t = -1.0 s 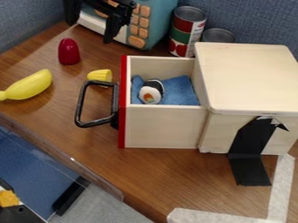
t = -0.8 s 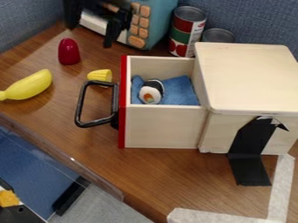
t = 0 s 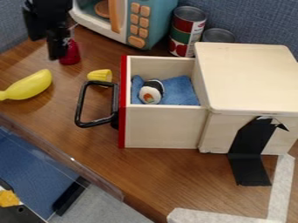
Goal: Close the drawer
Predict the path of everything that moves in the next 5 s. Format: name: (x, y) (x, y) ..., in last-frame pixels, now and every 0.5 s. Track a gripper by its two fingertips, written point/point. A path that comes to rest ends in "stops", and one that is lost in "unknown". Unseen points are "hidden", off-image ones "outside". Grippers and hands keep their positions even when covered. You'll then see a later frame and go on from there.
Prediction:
wooden drawer with red front and black handle: (156, 102) (156, 102) (156, 102) (156, 102) (159, 103) (167, 103) (178, 103) (194, 103) (216, 103) (228, 103) (235, 103)
toy sushi roll: (151, 92) (151, 92) (151, 92) (151, 92) (154, 92) (160, 93) (171, 93) (185, 94) (197, 94) hidden hidden
blue cloth: (165, 93) (165, 93) (165, 93) (165, 93) (167, 93) (174, 94) (185, 94) (199, 95) (212, 95) hidden hidden
black robot gripper: (36, 40)/(56, 59) (38, 69)/(42, 95) (38, 79)/(36, 108) (56, 86)/(54, 115) (67, 95)/(64, 123) (77, 90)/(76, 117) (85, 97)/(86, 122) (94, 99)/(100, 122) (113, 101)/(122, 120) (122, 103)/(134, 121) (127, 104)/(141, 121)

